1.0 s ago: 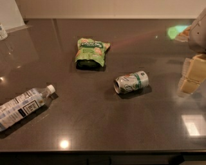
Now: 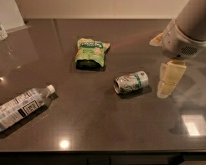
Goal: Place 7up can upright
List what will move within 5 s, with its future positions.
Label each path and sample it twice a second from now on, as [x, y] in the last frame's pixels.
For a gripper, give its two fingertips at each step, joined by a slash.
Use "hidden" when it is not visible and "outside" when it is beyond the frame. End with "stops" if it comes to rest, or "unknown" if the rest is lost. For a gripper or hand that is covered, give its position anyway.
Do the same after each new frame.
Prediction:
silver and green 7up can: [131, 82] [131, 82] [131, 82] [131, 82] [131, 82] [131, 83] [132, 80] [133, 73] [134, 61] [124, 58] [118, 59]
robot gripper: [162, 96]/[151, 43] [155, 98]/[140, 49] [149, 101]/[129, 54] [144, 103]/[120, 59] [141, 104]/[115, 64] [132, 98]/[117, 74] [129, 92]/[119, 74] [128, 83]/[121, 66] [128, 68]/[124, 52] [117, 62]/[113, 51] [112, 61]/[109, 52]

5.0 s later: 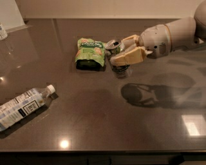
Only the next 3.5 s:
silver and green 7up can: [118, 59] [118, 67] [119, 72] [119, 73] [119, 75] [119, 78] [120, 80] [120, 81]
robot gripper: [112, 61]/[109, 52] [113, 69]/[110, 59] [115, 74]/[111, 63] [115, 76]/[112, 65] [115, 78]/[112, 67] [115, 81]/[112, 69] [120, 89]/[117, 64] [124, 96]/[120, 57]

